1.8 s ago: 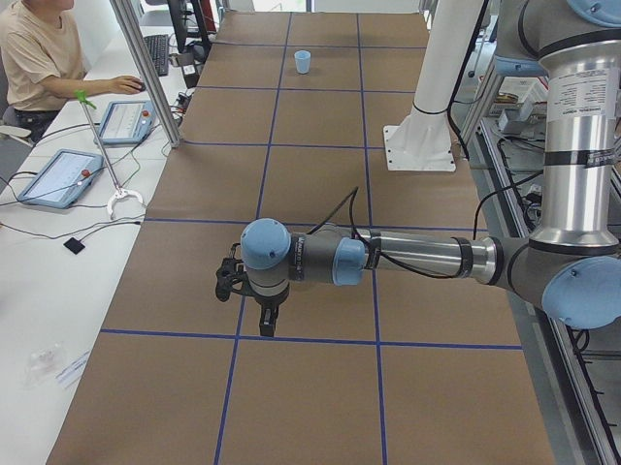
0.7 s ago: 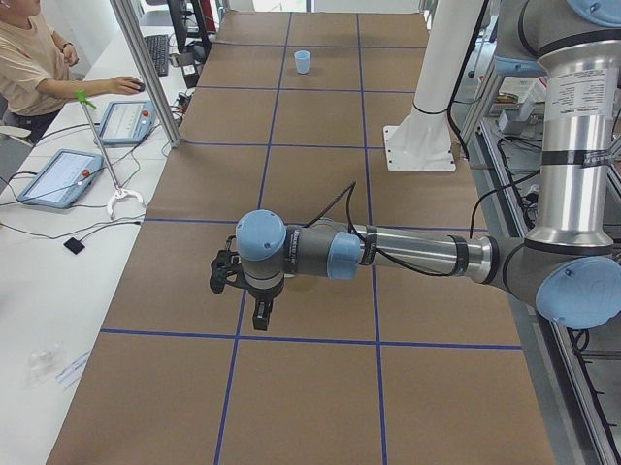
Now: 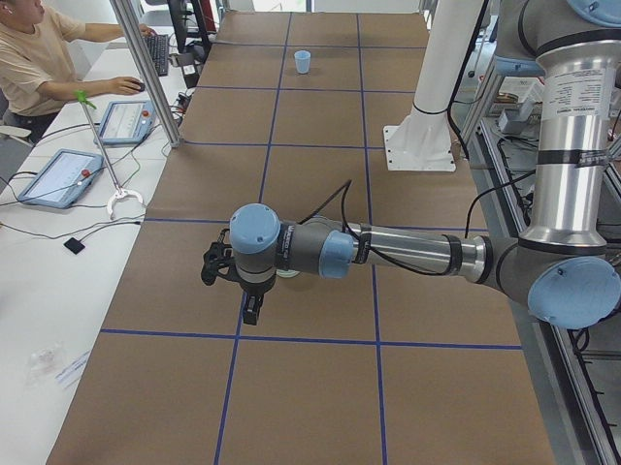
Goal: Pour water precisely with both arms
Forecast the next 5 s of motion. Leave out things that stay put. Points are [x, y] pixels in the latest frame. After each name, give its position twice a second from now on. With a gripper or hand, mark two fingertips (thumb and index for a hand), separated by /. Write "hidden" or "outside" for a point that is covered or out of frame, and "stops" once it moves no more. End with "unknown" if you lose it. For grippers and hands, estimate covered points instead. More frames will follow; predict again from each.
light green bowl: [286, 262] [286, 262] [286, 262] [286, 262] [286, 262] [286, 262] [286, 261] [285, 260] [284, 259] [278, 245] [265, 213]
robot's left gripper: [254, 317]/[263, 282] [249, 314]/[259, 279] [247, 299]/[258, 267] [248, 285]/[259, 255] [252, 287]/[262, 259] [262, 286]/[269, 259] [270, 287]/[276, 261] [274, 284]/[279, 265] [278, 277]/[280, 270] [276, 260]/[276, 260] [263, 231]/[264, 230]

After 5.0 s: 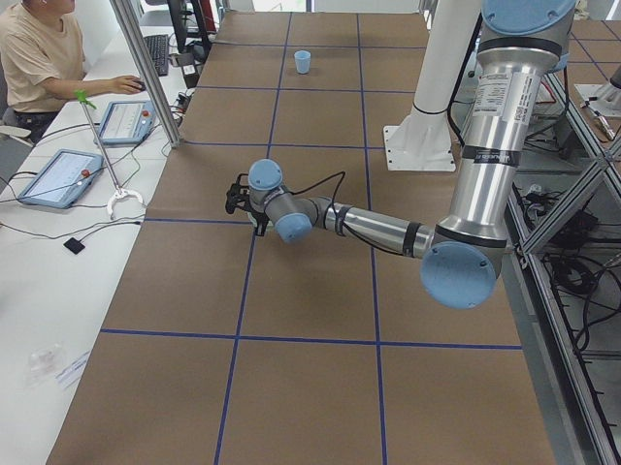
light green bowl: [265, 213] [271, 188] [277, 164] [282, 148] [286, 143] stops
hand on the left: [133, 81]/[144, 83] [133, 81]/[144, 83] [133, 81]/[144, 83] [133, 81]/[144, 83] [133, 81]/[144, 83] [133, 81]/[144, 83] [133, 81]/[144, 83] [133, 81]/[144, 83] [137, 74]/[148, 76] [145, 61]/[156, 61] [154, 47]/[164, 47]
robot's left gripper: [263, 230]/[264, 230] [261, 198]/[261, 197] [273, 173]/[273, 172] [282, 154]/[282, 153] [288, 147]/[288, 147] [286, 150]/[287, 135] [286, 138]/[288, 122] [282, 145]/[288, 129] [261, 177]/[273, 160] [253, 201]/[269, 182] [235, 231]/[253, 209]
robot's right gripper: outside outside outside outside outside outside outside [286, 2]/outside [286, 13]/[292, 5] [287, 29]/[296, 20] [293, 47]/[304, 37]

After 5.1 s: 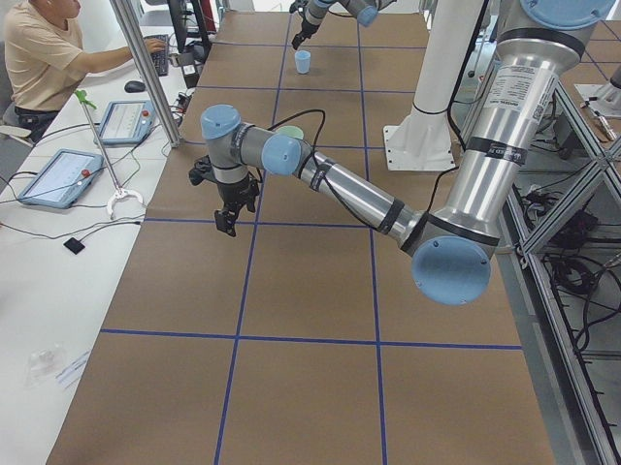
light blue cup: [303, 62] [303, 62] [303, 62] [303, 62] [302, 61] [301, 59] [297, 55] [290, 49] [280, 49] [273, 53] [276, 65]
hand on the left: [156, 43]/[167, 43] [151, 42]/[159, 43] [144, 54]/[153, 56] [136, 75]/[147, 78] [103, 62]/[110, 61] [58, 31]/[57, 24] [23, 14]/[19, 3] [12, 18]/[7, 9] [20, 30]/[15, 24] [40, 55]/[38, 53] [69, 87]/[75, 92]
robot's right gripper: [294, 49]/[306, 39] [295, 60]/[309, 51] [296, 69]/[310, 60] [296, 70]/[310, 61] [295, 67]/[309, 59] [294, 65]/[308, 57] [291, 60]/[302, 54] [284, 52]/[295, 47] [271, 53]/[280, 46] [263, 60]/[270, 55] [268, 71]/[271, 64]

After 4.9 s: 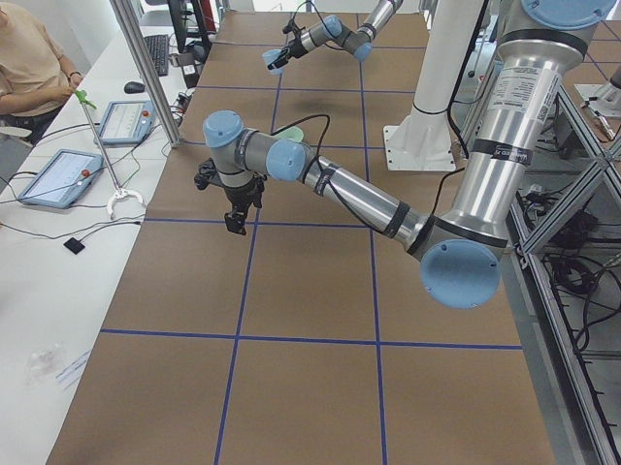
light blue cup: [273, 62] [283, 73] [294, 85] [301, 95] [298, 100] [297, 105] [297, 110] stops
robot's right gripper: [266, 68]/[270, 62] [281, 81]/[278, 76] [299, 96]/[291, 90] [302, 108]/[293, 102] [300, 113]/[292, 105] [301, 118]/[292, 109] [303, 122]/[294, 112] stops

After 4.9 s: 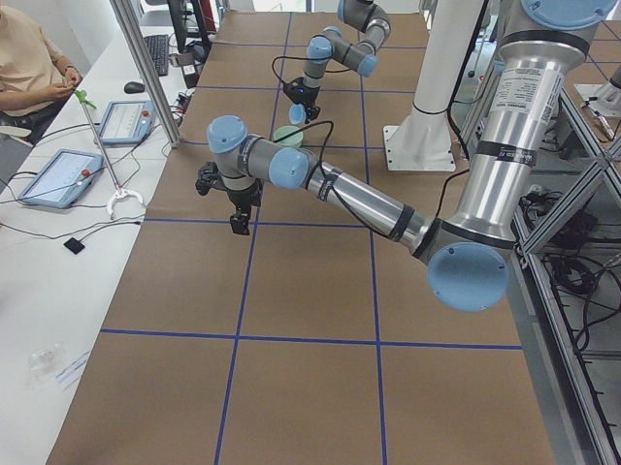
light blue cup: [297, 115] [297, 115] [297, 115] [291, 111] [285, 107] [278, 102] [271, 92] [271, 77] [275, 65] [285, 57] [292, 52]
robot's right gripper: [304, 124]/[294, 113] [304, 124]/[295, 114] [304, 125]/[294, 114] [300, 128]/[292, 117] [290, 126]/[287, 117] [271, 112]/[274, 104] [258, 96]/[265, 90] [256, 80]/[264, 76] [268, 68]/[276, 62] [280, 57]/[288, 50] [286, 59]/[294, 52]

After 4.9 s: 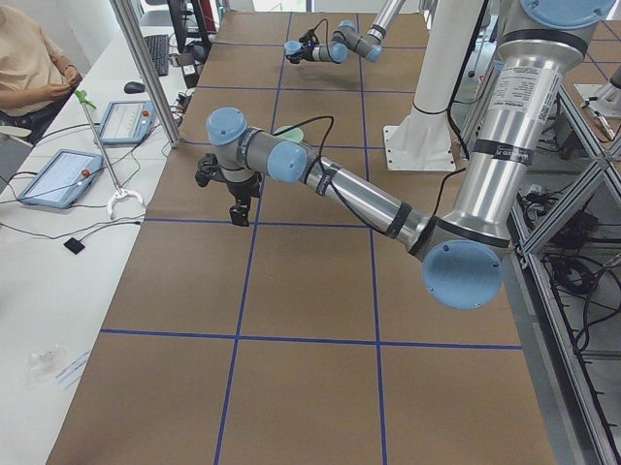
robot's left gripper: [245, 225]/[256, 199] [244, 224]/[255, 198] [244, 224]/[255, 198] [244, 223]/[255, 197] [243, 222]/[254, 196] [242, 220]/[253, 194] [242, 214]/[252, 188] [244, 187]/[250, 162] [258, 160]/[261, 138] [281, 143]/[282, 125] [290, 138]/[290, 122]
robot's right gripper: [285, 57]/[293, 50] [287, 63]/[296, 55] [287, 64]/[297, 54] [289, 67]/[299, 58] [294, 69]/[304, 61] [296, 70]/[306, 62] [294, 69]/[302, 60] [274, 50]/[282, 41] [262, 20]/[268, 10] [270, 7]/outside [289, 1]/outside

